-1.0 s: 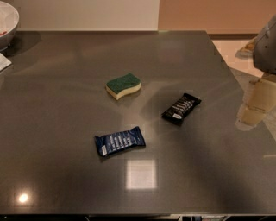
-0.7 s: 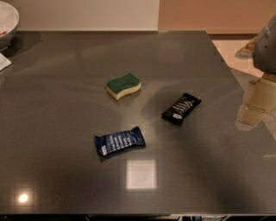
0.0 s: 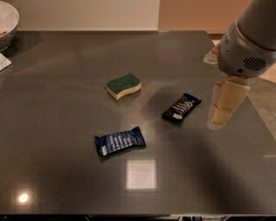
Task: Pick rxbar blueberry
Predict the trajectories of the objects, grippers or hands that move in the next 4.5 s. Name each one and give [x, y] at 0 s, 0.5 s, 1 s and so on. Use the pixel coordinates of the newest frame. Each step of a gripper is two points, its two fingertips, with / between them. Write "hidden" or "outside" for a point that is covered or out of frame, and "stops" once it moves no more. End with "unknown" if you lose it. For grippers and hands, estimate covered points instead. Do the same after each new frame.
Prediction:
blue snack bar: [120, 142] [120, 142] [120, 142] [120, 142] [120, 142] [120, 142] [120, 142] [122, 140] [123, 138] [125, 132]
robot gripper: [214, 126]/[207, 60] [184, 133]/[179, 68] [159, 142]/[154, 78] [143, 151]/[137, 88] [131, 159]/[123, 98] [128, 164]/[119, 108] [125, 164]/[117, 118] [125, 155]/[120, 123] [125, 145]/[122, 128] [127, 139]/[124, 123]

